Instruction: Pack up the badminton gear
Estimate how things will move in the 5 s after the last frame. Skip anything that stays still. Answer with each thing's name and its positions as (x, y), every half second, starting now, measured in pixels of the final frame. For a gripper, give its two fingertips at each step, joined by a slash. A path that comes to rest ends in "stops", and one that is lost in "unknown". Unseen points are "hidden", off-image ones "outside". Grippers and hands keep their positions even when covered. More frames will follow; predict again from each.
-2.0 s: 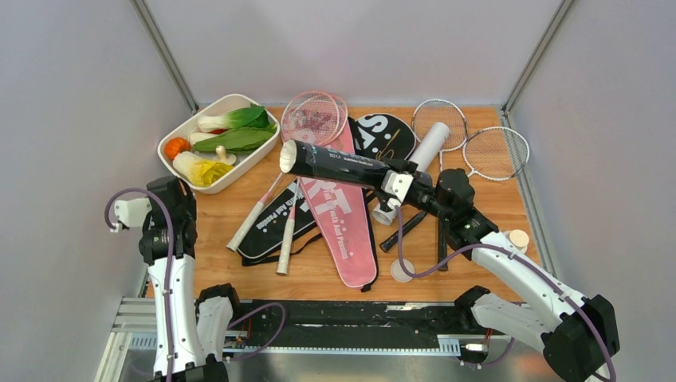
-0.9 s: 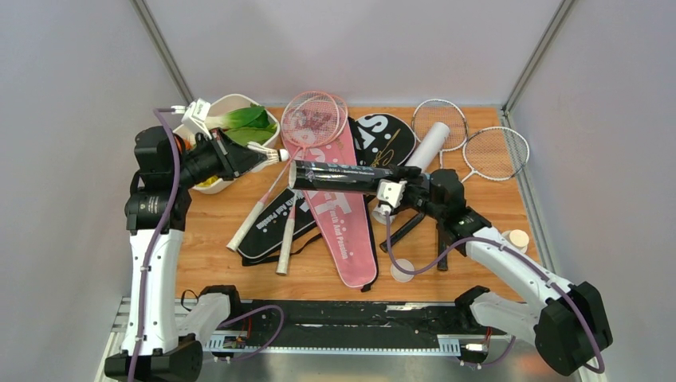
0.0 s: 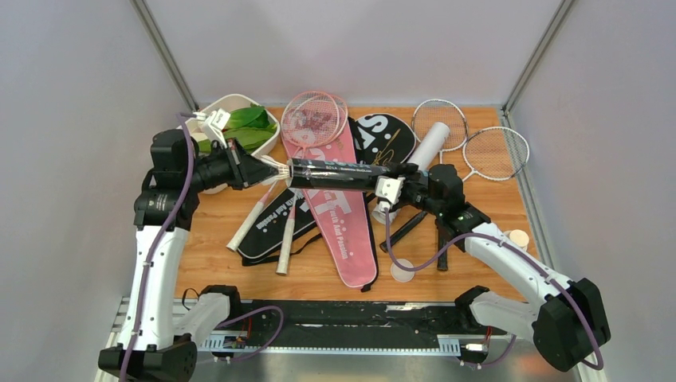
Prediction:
white shuttlecock: (279, 170) (292, 173) (296, 172) (294, 170) (291, 170) (293, 169) hidden hidden (298, 170) (298, 175) hidden
robot's left gripper: (277, 170)/(277, 170) (295, 172)/(295, 172) (297, 171)/(301, 171) (288, 157)/(294, 157) (273, 147)/(273, 147) (290, 170)/(290, 170) (316, 172)/(316, 172) (311, 167)/(316, 167) (280, 159)/(290, 160) (280, 167)/(291, 170) (302, 177)/(310, 180)
robot's right gripper: (378, 187)/(384, 165) (374, 190)/(380, 167) (369, 193)/(376, 171) (368, 189)/(376, 167) (368, 189)/(376, 167) (368, 190)/(375, 168) (370, 190)/(377, 169) (373, 187)/(380, 165) (369, 187)/(377, 165) (365, 190)/(372, 168) (366, 196)/(371, 173)

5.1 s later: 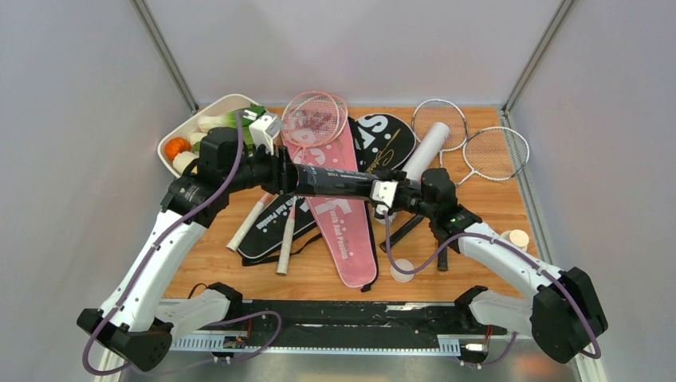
black shuttlecock tube: (355, 185) (355, 182) (354, 181) (355, 179) (355, 180) (356, 182) (355, 184) (355, 177) (364, 148) (424, 103) (494, 79)
robot's left gripper: (301, 176)/(311, 180) (279, 160)/(295, 168) (278, 168)/(282, 170) (287, 165)/(287, 165) (283, 167)/(290, 170) (288, 171)/(295, 174) (293, 174)/(303, 179) (269, 160)/(281, 166) (280, 188)/(287, 193) (348, 225)/(354, 231) (402, 254)/(405, 262)
robot's right gripper: (366, 197)/(371, 174) (364, 194)/(371, 171) (365, 194)/(371, 171) (366, 193)/(373, 170) (366, 194)/(373, 171) (367, 197)/(372, 174) (363, 198)/(369, 174) (363, 193)/(370, 169) (373, 175)/(388, 155) (408, 141)/(433, 129) (456, 129)/(488, 123)

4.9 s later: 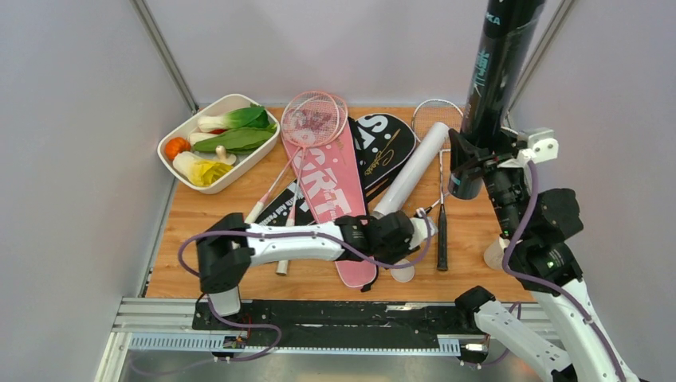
black shuttlecock tube: (492, 79) (508, 81) (509, 82) (510, 82) (486, 99) (450, 124) (411, 159) (382, 187) (371, 199) (369, 198) (367, 203)
translucent round tube lid: (402, 270) hidden hidden hidden hidden (340, 163) (316, 164) (305, 178) (300, 190) (297, 195) (300, 204)
robot's left gripper: (395, 250)/(400, 259) (402, 267)/(405, 275) (405, 272)/(409, 282) (404, 278)/(408, 287) (401, 282)/(401, 282) (373, 191)/(373, 191) (305, 166)/(305, 166) (302, 180)/(302, 180) (302, 193)/(302, 193) (305, 200)/(305, 200) (312, 212)/(312, 212)
robot's right gripper: (451, 129)/(482, 122) (466, 131)/(498, 126) (468, 131)/(502, 126) (469, 130)/(503, 125) (468, 131)/(501, 126) (436, 155)/(464, 146) (406, 197)/(425, 179) (391, 209)/(401, 186) (387, 212)/(394, 188) (384, 208)/(391, 184) (381, 212)/(387, 187)

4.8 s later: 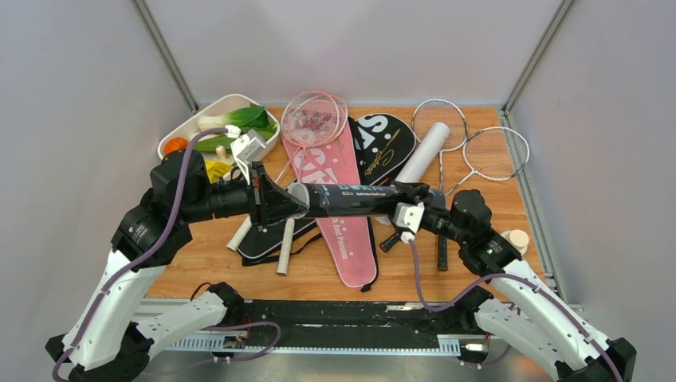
black shuttlecock tube: (369, 201) (364, 207) (362, 210) (362, 209) (357, 208) (357, 208) (367, 187) (387, 161) (410, 155) stops
white shuttlecock: hidden hidden hidden hidden hidden (326, 204) (343, 168) (377, 121) (410, 112) (410, 117) (410, 121)
translucent round tube lid: (299, 199) (302, 213) (304, 220) (305, 222) (306, 220) (297, 273) (294, 294) stops
robot's left gripper: (310, 207)/(310, 207) (315, 219)/(315, 219) (316, 223)/(316, 223) (320, 223)/(320, 223) (325, 195)/(324, 199) (329, 151)/(331, 159) (268, 141)/(282, 144) (274, 220)/(288, 217) (285, 276)/(306, 270) (284, 293)/(309, 286) (281, 304)/(307, 298)
robot's right gripper: (383, 209)/(389, 185) (372, 218)/(376, 192) (374, 215)/(378, 189) (375, 215)/(379, 189) (367, 221)/(372, 194) (362, 223)/(367, 196) (362, 215)/(369, 190) (382, 192)/(399, 171) (389, 191)/(407, 170) stops

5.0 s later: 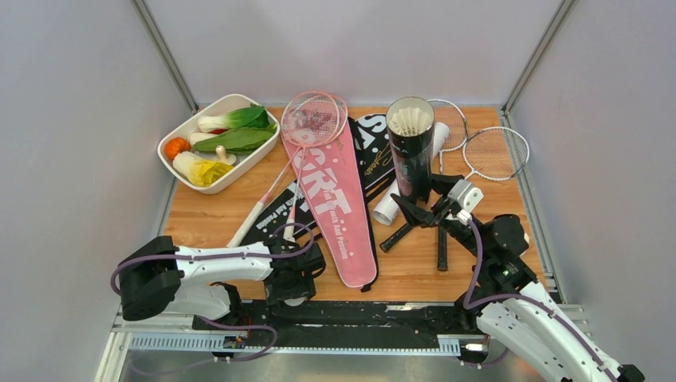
white shuttlecock: (410, 121) (410, 126) (412, 130) (414, 131) (418, 137) (417, 139) (418, 136) (416, 128) (415, 123) hidden hidden
translucent round tube lid: (295, 293) (296, 291) (297, 286) (296, 282) (296, 282) (298, 284) (310, 282) (336, 262) (349, 247) (348, 239) (359, 242)
robot's left gripper: (281, 304)/(307, 298) (286, 302)/(308, 298) (296, 284)/(308, 283) (281, 280)/(306, 276) (282, 282)/(306, 274) (288, 281)/(305, 276) (307, 276)/(326, 273) (365, 254)/(372, 245) (346, 247)/(348, 233) (347, 241)/(347, 229) (345, 241)/(351, 226)
robot's right gripper: (392, 193)/(411, 171) (392, 194)/(410, 172) (392, 195)/(411, 173) (392, 196)/(410, 174) (395, 197)/(414, 174) (394, 199)/(412, 175) (393, 200)/(410, 177) (393, 202)/(410, 180) (392, 203)/(409, 182) (386, 210)/(401, 196) (388, 207)/(404, 193)

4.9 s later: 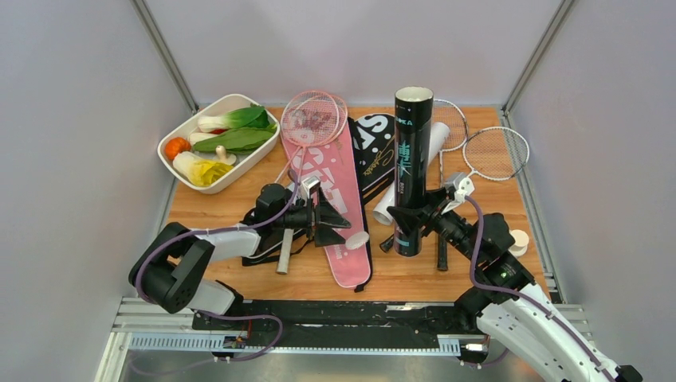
black shuttlecock tube: (411, 171) (412, 170) (420, 166) (434, 161) (443, 160) (441, 161) (440, 160) (435, 160) (394, 179) (363, 201) (349, 210)
translucent round tube lid: (357, 241) (369, 251) (375, 256) (375, 256) (375, 256) (375, 256) (381, 261) (381, 250) (305, 161) (297, 152) (295, 153)
robot's left gripper: (345, 240)/(350, 225) (326, 224)/(342, 214) (311, 216)/(332, 208) (337, 245)/(353, 245) (354, 254)/(368, 253) (364, 256)/(374, 255) (373, 257)/(374, 257) (377, 248)/(377, 248) (301, 159)/(301, 159) (271, 149)/(271, 149) (291, 159)/(291, 159)
robot's right gripper: (388, 207)/(404, 193) (389, 206)/(406, 193) (392, 202)/(409, 189) (407, 195)/(426, 182) (409, 197)/(429, 184) (410, 198)/(429, 184) (410, 197)/(429, 183) (408, 197)/(427, 183) (388, 214)/(403, 197) (368, 242)/(376, 220) (361, 243)/(368, 220)

